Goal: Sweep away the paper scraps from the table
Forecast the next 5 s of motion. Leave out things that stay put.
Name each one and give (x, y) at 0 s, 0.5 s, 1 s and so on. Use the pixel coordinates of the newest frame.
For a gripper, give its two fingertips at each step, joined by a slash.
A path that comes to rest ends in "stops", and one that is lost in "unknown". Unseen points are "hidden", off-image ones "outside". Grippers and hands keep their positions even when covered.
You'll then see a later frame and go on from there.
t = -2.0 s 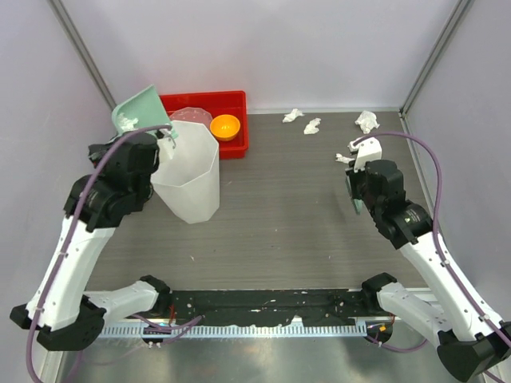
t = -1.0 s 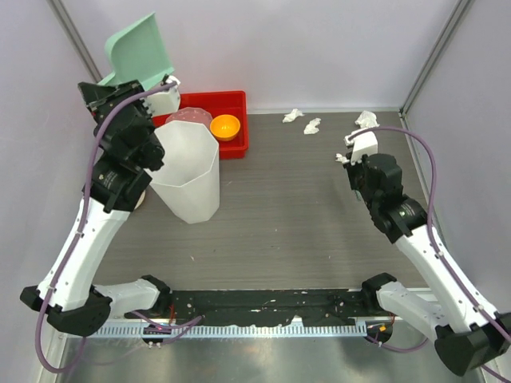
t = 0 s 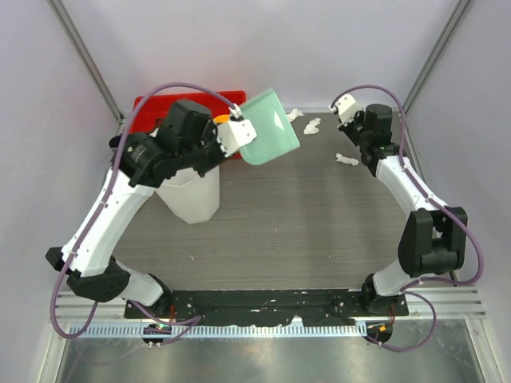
green dustpan: (263, 130) (262, 180) (255, 222) (256, 227) (258, 225) (260, 220) (263, 210) (272, 208) (278, 209) (285, 207) (294, 197)
green hand brush: hidden hidden hidden hidden hidden hidden hidden hidden (326, 209) (312, 181) (328, 158)
small crumpled paper scrap: (312, 126) hidden hidden (312, 126) hidden hidden (312, 205) (312, 205) (300, 209) (285, 214) (293, 203)
long twisted paper scrap: (347, 160) (336, 177) (324, 198) (323, 198) (323, 198) (326, 202) (331, 213) (329, 213) (315, 219) (303, 223) (315, 207)
robot's left gripper: (215, 151)/(219, 159) (221, 211)/(223, 218) (215, 232)/(218, 238) (219, 236)/(221, 242) (220, 236)/(223, 241) (220, 230)/(222, 236) (228, 215)/(229, 221) (238, 209)/(239, 215) (243, 209)/(243, 215) (251, 214)/(252, 219) (257, 215)/(259, 220)
robot's right gripper: (353, 125)/(355, 123) (320, 166)/(321, 164) (315, 146)/(316, 145) (298, 102)/(299, 100) (301, 140)/(302, 138) (304, 190)/(304, 188) (335, 158)/(337, 157) (360, 187)/(362, 187) (312, 185)/(314, 185) (308, 171)/(310, 171) (356, 143)/(359, 143)

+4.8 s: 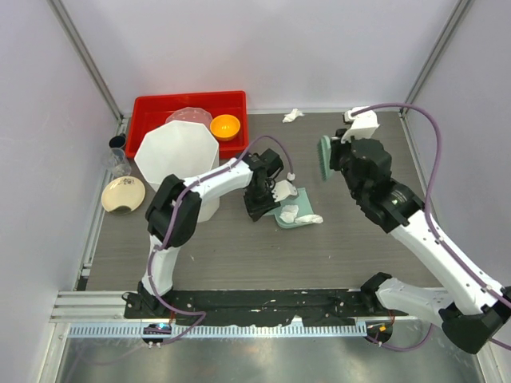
green dustpan: (290, 207) (293, 171) (255, 105) (180, 109) (157, 119) (146, 114) (152, 98) (173, 87) (196, 114) (209, 124) (242, 147)
small crumpled paper scrap: (293, 116) (293, 116) (293, 116) (293, 116) (293, 116) (293, 116) (293, 116) (293, 116) hidden hidden (301, 200)
small crumpled paper scrap: (289, 213) (290, 178) (246, 116) (179, 117) hidden hidden hidden hidden hidden hidden hidden
long twisted paper scrap: (309, 219) (314, 178) (264, 117) (195, 124) hidden hidden (189, 180) (190, 180) (190, 180) (190, 180) hidden
robot's left gripper: (255, 215)/(257, 220) (264, 192)/(267, 197) (221, 136)/(226, 141) (131, 148)/(138, 155) (102, 141)/(105, 150) (98, 127)/(100, 135) (79, 79)/(86, 88) (139, 131)/(148, 136) (165, 159)/(172, 165) (173, 164)/(180, 170) (186, 176)/(191, 182)
robot's right gripper: (334, 141)/(336, 141) (392, 148)/(395, 148) (382, 161)/(385, 161) (370, 167)/(372, 167) (363, 169)/(366, 169) (361, 169)/(363, 168) (335, 149)/(337, 148) (293, 104)/(294, 103) (275, 110)/(275, 108) (282, 156)/(282, 154) (302, 182)/(303, 180)

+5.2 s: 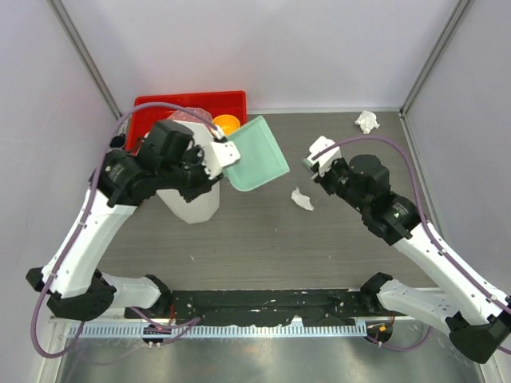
green dustpan: (253, 156) (270, 217) (268, 224) (271, 213) (279, 198) (284, 163) (243, 117) (171, 116) (151, 128) (151, 122) (195, 140)
green hand brush: hidden (346, 191) (332, 195) (307, 194) (325, 176) (358, 164) (377, 172) (367, 180) (366, 179) hidden hidden
small crumpled paper scrap: (301, 200) (301, 200) (301, 200) (291, 200) (280, 198) (273, 175) (272, 142) hidden hidden (193, 177) hidden
robot's left gripper: (207, 181)/(211, 188) (232, 220)/(233, 227) (232, 225)/(233, 231) (233, 214)/(235, 219) (235, 215)/(237, 220) (249, 185)/(252, 191) (202, 138)/(208, 145) (119, 160)/(122, 168) (102, 150)/(103, 158) (100, 138)/(102, 145) (100, 91)/(108, 98)
robot's right gripper: (315, 165)/(317, 164) (351, 167)/(354, 167) (333, 176)/(335, 175) (311, 174)/(313, 174) (303, 170)/(305, 170) (396, 143)/(399, 144) (374, 158)/(376, 158) (370, 160)/(372, 160) (370, 160)/(373, 160) (361, 161)/(364, 161) (357, 126)/(360, 125)

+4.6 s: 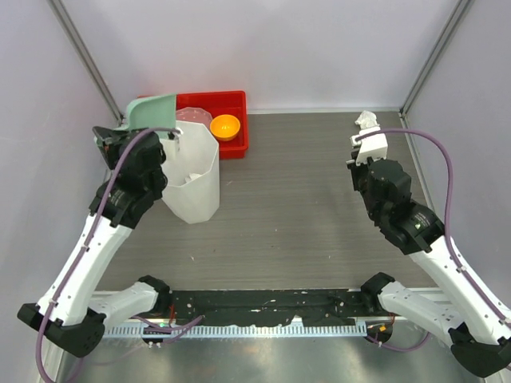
green dustpan: (150, 117) (207, 146) (264, 175) (279, 203) (270, 204) (260, 214) (256, 227) (265, 219) (275, 209) (282, 179) (269, 143)
green hand brush: hidden hidden hidden hidden (335, 156) (312, 190) (323, 182) (339, 195) (299, 201) (337, 186) (369, 174)
large crumpled paper scrap: (366, 121) (366, 121) (366, 121) (364, 127) (343, 156) (313, 205) (300, 201) (299, 200) (281, 198) (285, 174) (273, 144)
robot's left gripper: (98, 130)/(100, 138) (119, 98)/(126, 105) (229, 170)/(232, 178) (235, 221)/(237, 227) (232, 216)/(234, 222) (218, 229)/(220, 235) (216, 233)/(218, 239) (228, 222)/(230, 228) (237, 214)/(238, 220) (239, 206)/(241, 212) (240, 163)/(244, 170)
robot's right gripper: (360, 160)/(363, 159) (366, 115)/(368, 114) (378, 83)/(380, 81) (355, 111)/(356, 109) (326, 139)/(327, 137) (295, 187)/(296, 185) (318, 163)/(320, 162) (335, 172)/(337, 171) (292, 183)/(294, 182) (319, 157)/(322, 156) (374, 152)/(377, 152)

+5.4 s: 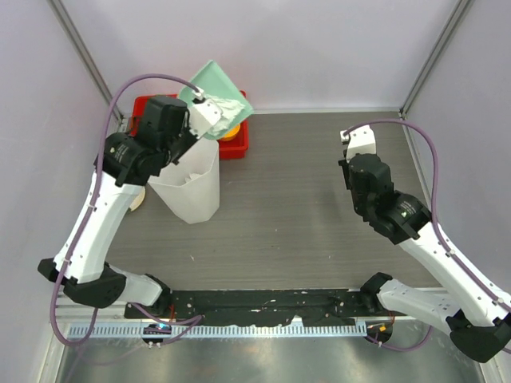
green dustpan: (214, 101) (150, 127) (149, 124) (146, 101) (203, 105) (282, 194) (281, 223) (275, 217) stops
green hand brush: hidden hidden hidden hidden hidden (359, 181) (364, 185) hidden hidden hidden (284, 219)
large crumpled paper scrap: (224, 113) (155, 139) (180, 148) (193, 167) hidden hidden hidden hidden hidden hidden hidden
robot's left gripper: (175, 136)/(181, 143) (96, 143)/(99, 151) (92, 139)/(95, 146) (88, 133)/(91, 140) (105, 80)/(114, 88) (247, 222)/(248, 230) (245, 234)/(247, 240) (239, 215)/(246, 240) (208, 165)/(223, 197) (115, 161)/(151, 169) (92, 193)/(127, 187)
robot's right gripper: (357, 162)/(360, 161) (353, 163)/(356, 163) (352, 166)/(354, 166) (352, 167)/(354, 167) (351, 167)/(353, 166) (360, 163)/(363, 162) (360, 163)/(362, 162) (353, 169)/(355, 168) (320, 189)/(322, 187) (273, 213)/(274, 211) (259, 227)/(264, 218)

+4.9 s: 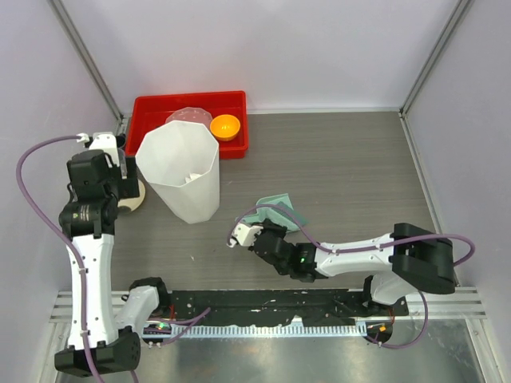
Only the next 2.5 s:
robot's left gripper: (91, 186)/(128, 182) (96, 207)/(128, 198) (116, 213)/(144, 205) (134, 198)/(159, 191) (141, 197)/(164, 189) (141, 190)/(164, 183)
robot's right gripper: (265, 222)/(266, 219) (248, 240)/(259, 217) (278, 188)/(302, 175) (357, 187)/(381, 194) (361, 188)/(384, 196) (357, 188)/(380, 195)

